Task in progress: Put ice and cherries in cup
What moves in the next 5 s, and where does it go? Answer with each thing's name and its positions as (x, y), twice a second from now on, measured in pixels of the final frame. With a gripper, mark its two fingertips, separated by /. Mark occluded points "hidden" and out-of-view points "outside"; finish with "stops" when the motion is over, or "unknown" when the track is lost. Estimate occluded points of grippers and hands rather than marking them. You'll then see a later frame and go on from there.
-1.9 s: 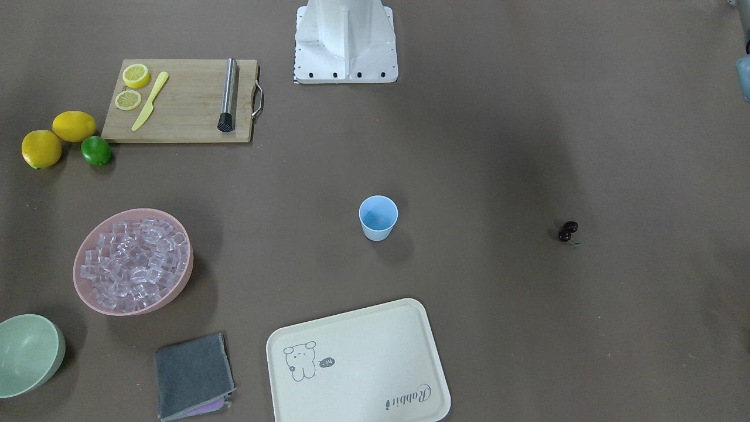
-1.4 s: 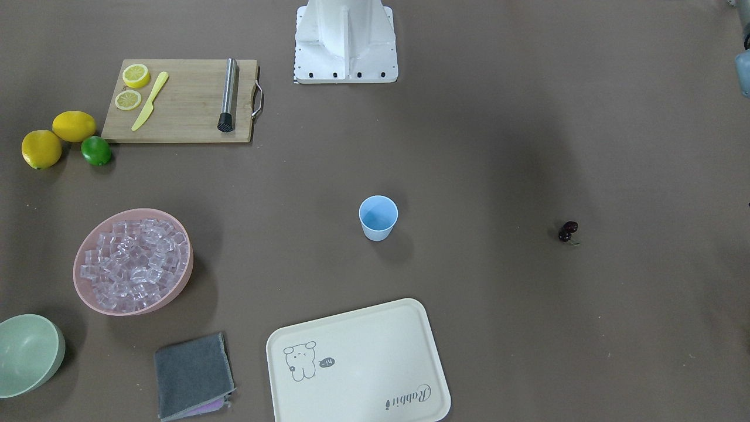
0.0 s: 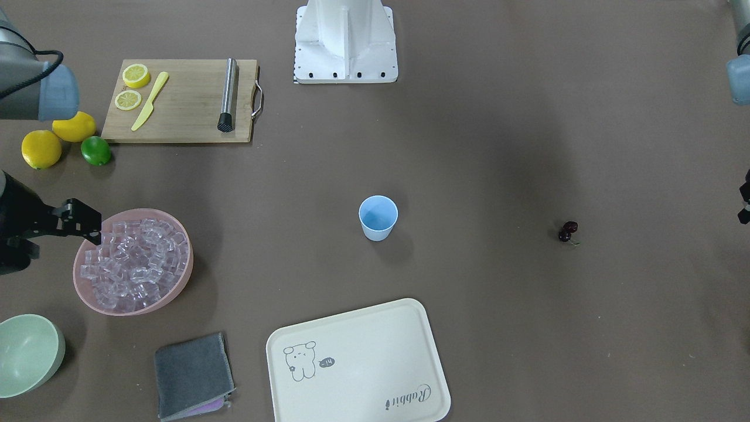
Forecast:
clear ice cube: (138, 260) (138, 260) (138, 260) (138, 260) (138, 260) (135, 256) (130, 251) (126, 247) (200, 239) (285, 231) (371, 223)
robot's left gripper: outside/(744, 222) outside/(741, 228) outside/(740, 229) outside/(740, 230) outside/(740, 230) outside/(740, 230) outside/(741, 230) outside/(741, 231) outside/(741, 231) outside/(740, 231) outside/(726, 231)
robot's right gripper: (90, 241)/(29, 255) (129, 270)/(72, 288) (144, 272)/(90, 289) (156, 266)/(105, 283) (164, 263)/(117, 279) (158, 271)/(119, 284) (152, 277)/(126, 286) (143, 277)/(115, 287) (187, 268)/(158, 276) (318, 236)/(289, 241) (392, 217)/(366, 221)

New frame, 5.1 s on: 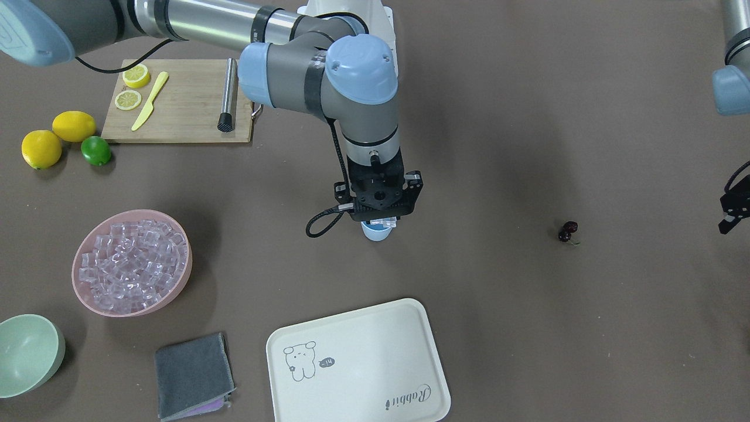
robot's left gripper: outside/(725, 231) outside/(723, 231) outside/(722, 233) outside/(720, 232) outside/(718, 231) (739, 245)/(684, 229) (730, 235)/(677, 219) (741, 214)/(689, 200) (739, 211)/(688, 197) (734, 218)/(683, 203) (723, 231)/(669, 212)
robot's right gripper: (398, 216)/(371, 220) (395, 213)/(371, 217) (392, 210)/(369, 214) (400, 210)/(355, 217) (352, 219)/(297, 228) (206, 244)/(149, 257) (183, 257)/(132, 273) (198, 251)/(149, 272) (188, 256)/(139, 275) (164, 260)/(112, 276) (138, 264)/(85, 278)

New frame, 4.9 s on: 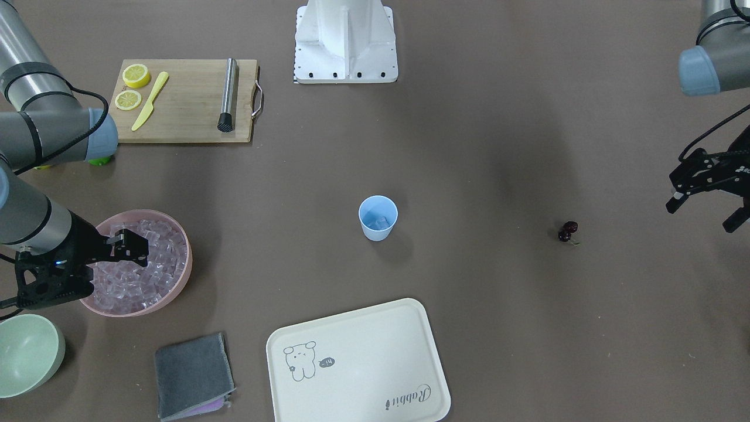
robot's left gripper: (724, 229)/(671, 211) (712, 240)/(658, 221) (705, 241)/(653, 222) (705, 239)/(652, 220) (704, 239)/(652, 220) (702, 239)/(650, 220) (702, 237)/(650, 218) (699, 237)/(648, 217) (674, 245)/(626, 226) (664, 259)/(617, 241) (657, 259)/(610, 241)
robot's right gripper: (138, 264)/(85, 278) (151, 262)/(99, 276) (163, 263)/(118, 276) (162, 266)/(127, 276) (160, 269)/(126, 279) (163, 272)/(131, 282) (157, 273)/(138, 279) (140, 263)/(119, 270) (232, 237)/(211, 242) (350, 226)/(331, 228) (381, 218)/(363, 221)

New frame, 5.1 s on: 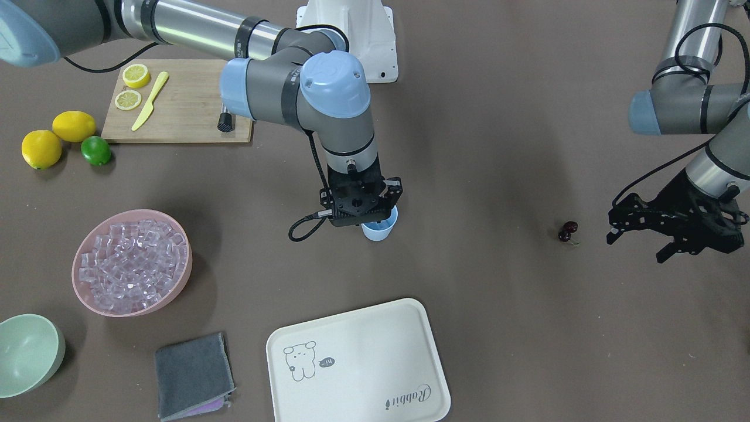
dark red cherries: (568, 231) (568, 231) (568, 231) (568, 231) (568, 231) (562, 236) (556, 241) (539, 234) (493, 221) (438, 206) (381, 191)
robot's left gripper: (656, 259)/(610, 241) (656, 258)/(610, 240) (635, 251)/(592, 234) (604, 245)/(564, 230) (599, 246)/(561, 233) (576, 242)/(551, 233) (559, 241)/(545, 235) (545, 234)/(539, 231) (498, 218)/(491, 214) (425, 191)/(418, 188) (385, 185)/(378, 181)
robot's right gripper: (382, 217)/(365, 220) (388, 211)/(371, 214) (402, 206)/(362, 212) (358, 227)/(307, 236) (156, 233)/(98, 252) (47, 217)/outside (34, 218)/outside (40, 221)/outside (29, 222)/outside outside outside

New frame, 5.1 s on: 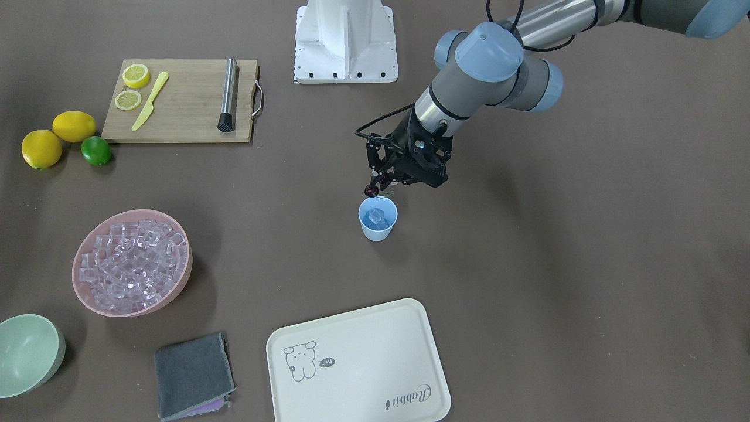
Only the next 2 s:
dark red cherries: (373, 189) (377, 197) (377, 204) (375, 209) (373, 215)
robot's left gripper: (383, 186)/(376, 182) (386, 194)/(379, 191) (394, 203)/(377, 195) (453, 222)/(411, 205) (641, 244)/(597, 227)

